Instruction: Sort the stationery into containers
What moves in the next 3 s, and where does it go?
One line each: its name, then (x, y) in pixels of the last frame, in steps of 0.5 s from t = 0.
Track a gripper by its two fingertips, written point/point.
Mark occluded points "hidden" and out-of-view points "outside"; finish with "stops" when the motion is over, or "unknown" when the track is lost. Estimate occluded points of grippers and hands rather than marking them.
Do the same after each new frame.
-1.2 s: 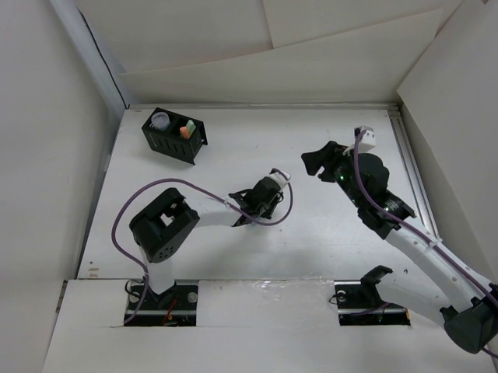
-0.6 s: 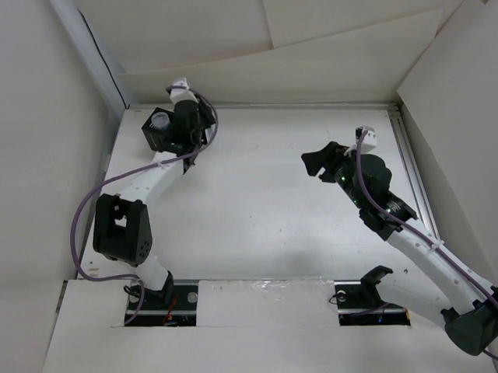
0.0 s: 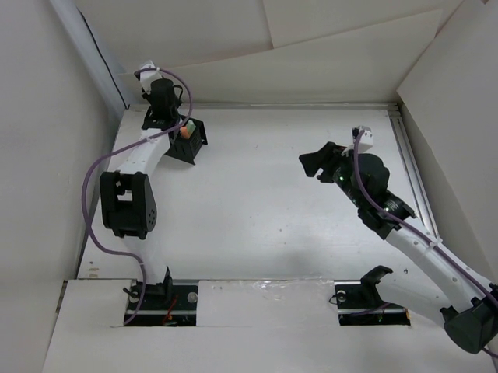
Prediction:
robot's left gripper: (162, 97)/(167, 94) (159, 102)/(164, 100) (165, 101)/(170, 99) (166, 113)/(172, 111) (159, 110)/(185, 97) (165, 124)/(192, 108) (157, 163)/(181, 147)

